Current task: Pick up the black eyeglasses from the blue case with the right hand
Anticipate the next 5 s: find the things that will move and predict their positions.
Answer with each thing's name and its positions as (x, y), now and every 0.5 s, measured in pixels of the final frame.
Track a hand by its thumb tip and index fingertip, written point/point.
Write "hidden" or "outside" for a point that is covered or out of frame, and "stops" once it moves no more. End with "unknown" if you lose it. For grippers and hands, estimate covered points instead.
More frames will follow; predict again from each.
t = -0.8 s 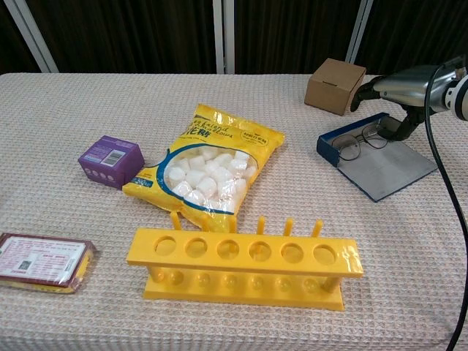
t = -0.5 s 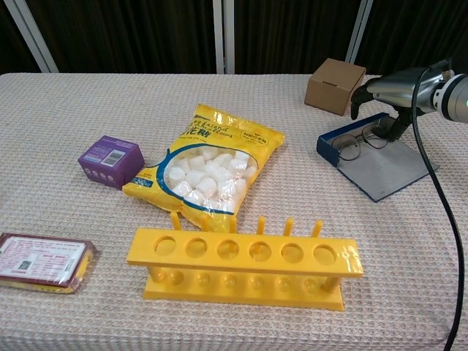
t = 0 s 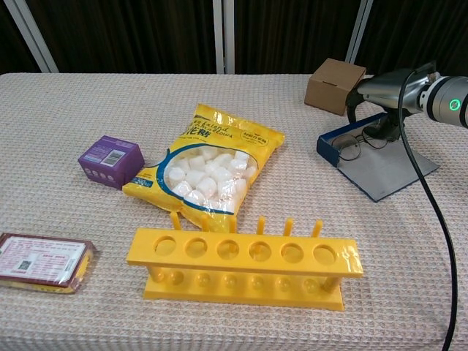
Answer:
black eyeglasses: (361, 142) (362, 141) (341, 121) (334, 139) (335, 154) (338, 159) (339, 159) (339, 159) (336, 156) (330, 163) (313, 195)
blue case with grey lining: (375, 155) (377, 154) (350, 139) (331, 130) (318, 128) (314, 132) stops
five-fingered robot hand: (365, 130)/(353, 123) (363, 128)/(355, 123) (344, 107)/(338, 103) (330, 97)/(325, 92) (319, 97)/(310, 79) (319, 101)/(302, 70) (346, 141)/(330, 121) (345, 158)/(335, 148) (340, 155)/(335, 149) (333, 160)/(330, 157) (314, 191)/(310, 186)

